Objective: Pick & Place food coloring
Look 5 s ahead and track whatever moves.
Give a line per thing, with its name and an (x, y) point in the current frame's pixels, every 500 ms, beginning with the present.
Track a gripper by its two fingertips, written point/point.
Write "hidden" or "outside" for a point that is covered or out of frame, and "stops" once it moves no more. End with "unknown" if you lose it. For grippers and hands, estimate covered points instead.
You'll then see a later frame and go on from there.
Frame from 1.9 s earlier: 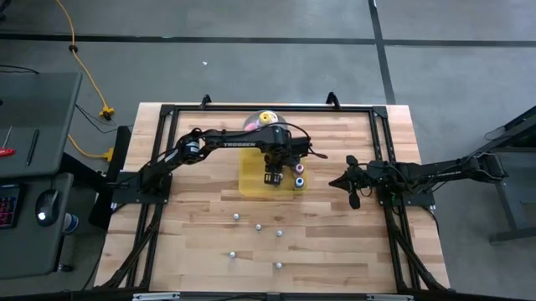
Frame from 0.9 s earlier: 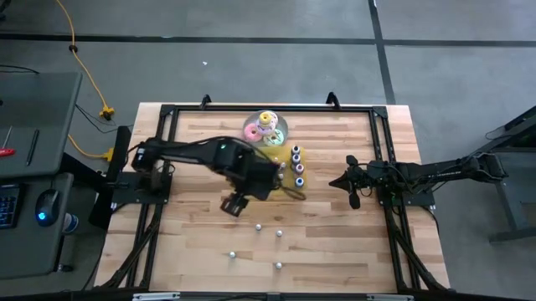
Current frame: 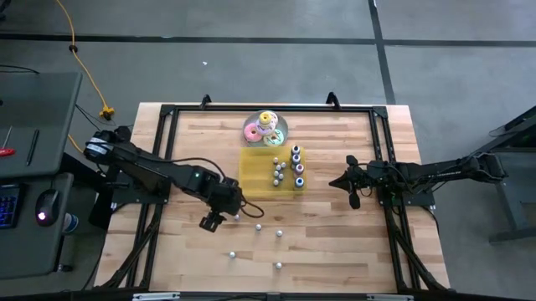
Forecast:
small white-capped food coloring bottle: (236, 217) (236, 217) (236, 217) (236, 217) (236, 217) hidden hidden (229, 218) (247, 198) (270, 176) hidden
left gripper: (227, 220)/(235, 207) (230, 222)/(238, 211) (232, 222)/(239, 211) (234, 222)/(240, 212) (234, 220)/(238, 213) (233, 219)/(237, 213) (232, 218)/(236, 213) (229, 222)/(234, 218) (247, 202)/(250, 197) (271, 179)/(273, 173) (281, 179)/(282, 173)

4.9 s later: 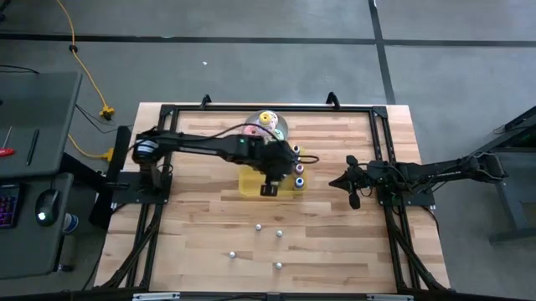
left gripper: (281, 178)/(282, 172) (281, 183)/(281, 177) (280, 184)/(281, 178) (280, 184)/(281, 178) (280, 184)/(281, 177) (282, 183)/(283, 173) (281, 193)/(283, 181) (276, 212)/(280, 199) (271, 232)/(277, 216) (274, 239)/(281, 222) (279, 242)/(286, 225)

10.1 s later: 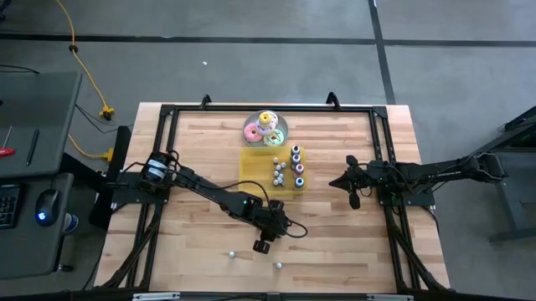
small white-capped food coloring bottle: hidden hidden hidden hidden (232, 220) (248, 175) (258, 162) (265, 163) (270, 164) stops
left gripper: (277, 236)/(281, 230) (277, 236)/(281, 230) (275, 233)/(278, 227) (253, 226)/(256, 220) (231, 224)/(236, 220) (250, 178)/(251, 172) (260, 166)/(259, 160) (267, 166)/(265, 161) (271, 167)/(269, 161) stops

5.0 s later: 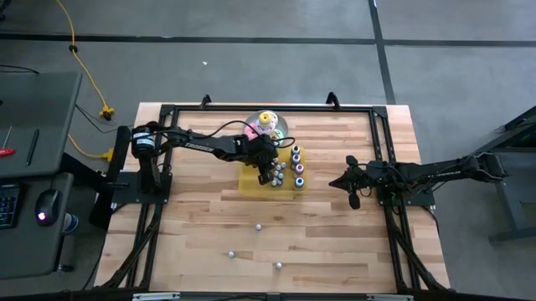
left gripper: (273, 170)/(271, 160) (261, 175)/(260, 163) (248, 180)/(249, 166) (236, 185)/(239, 169) (239, 208)/(245, 191) (251, 223)/(258, 206) (269, 252)/(281, 233) (277, 269)/(289, 251) (272, 272)/(284, 259) (273, 272)/(283, 261) (276, 269)/(281, 263)

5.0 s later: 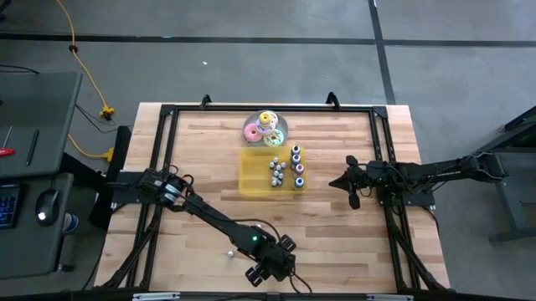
small white-capped food coloring bottle: hidden hidden hidden hidden hidden hidden hidden hidden (256, 166) (263, 171) (266, 172)
left gripper: (276, 269)/(281, 263) (276, 268)/(281, 263) (275, 266)/(280, 261) (274, 262)/(279, 257) (266, 249)/(271, 243) (253, 223)/(257, 217) (251, 189)/(253, 183) (254, 179)/(256, 173) (257, 169)/(258, 163) (264, 174)/(265, 168) (267, 176)/(268, 169)

